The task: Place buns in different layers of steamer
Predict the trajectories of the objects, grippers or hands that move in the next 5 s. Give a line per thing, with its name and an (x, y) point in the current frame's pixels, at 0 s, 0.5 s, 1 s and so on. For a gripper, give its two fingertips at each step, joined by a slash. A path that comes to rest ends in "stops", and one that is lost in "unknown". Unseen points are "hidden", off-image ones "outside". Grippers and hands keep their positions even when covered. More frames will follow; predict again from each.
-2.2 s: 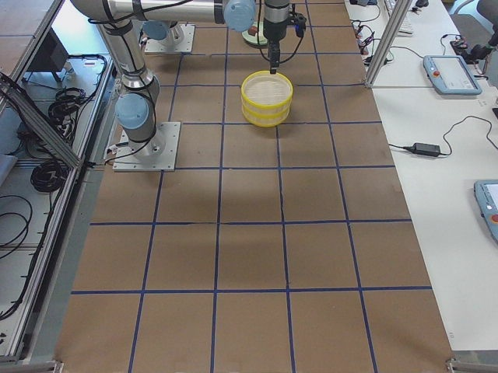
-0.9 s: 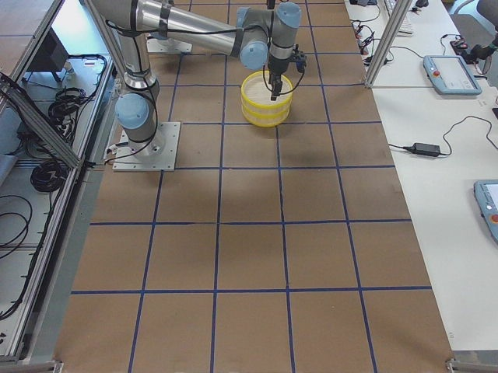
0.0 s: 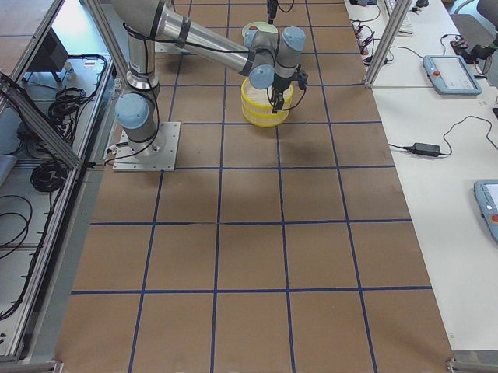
yellow steamer upper layer: (267, 94) (267, 93) (271, 89) (274, 85) (275, 84) (273, 85) (272, 86) (269, 88) stops
robot's left gripper: (268, 13)/(270, 22) (268, 13)/(270, 22) (268, 13)/(270, 22) (269, 14)/(270, 23) (266, 24)/(267, 32) (263, 29)/(263, 35) (266, 28)/(266, 30) (276, 26)/(277, 27) (279, 51)/(279, 52) (274, 77)/(275, 78) (272, 70)/(277, 78)
robot's right gripper: (273, 102)/(274, 113) (273, 107)/(273, 111) (273, 107)/(273, 108) (277, 100)/(277, 101) (278, 102)/(279, 104) (278, 104)/(279, 105) (278, 104)/(278, 106) (274, 106)/(275, 108) stops

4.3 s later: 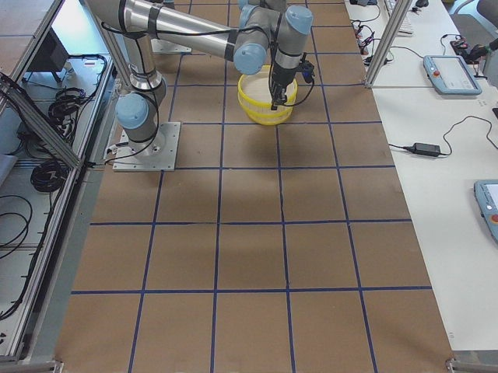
robot's left gripper: (277, 71)/(277, 71) (271, 75)/(275, 80) (277, 55)/(283, 65) (273, 31)/(274, 41) (260, 25)/(258, 35) (256, 27)/(255, 35) (256, 29)/(256, 31) (263, 17)/(262, 18) (264, 8)/(263, 9) stops

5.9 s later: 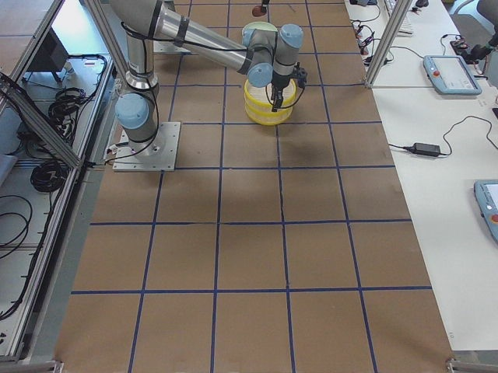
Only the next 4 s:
brown bun: (258, 11) hidden hidden hidden (274, 80) stops
robot's left gripper: (262, 10)/(262, 11) (269, 27)/(269, 28) (276, 55)/(277, 56) (272, 68)/(273, 69) (272, 55)/(279, 62) (272, 19)/(276, 30) outside outside outside
robot's right gripper: (273, 101)/(274, 111) (279, 89)/(281, 104) (270, 70)/(270, 86) (265, 58)/(265, 74) (261, 56)/(261, 72) (261, 57)/(261, 73) (261, 58)/(262, 74) (261, 57)/(262, 73) (264, 56)/(265, 72)

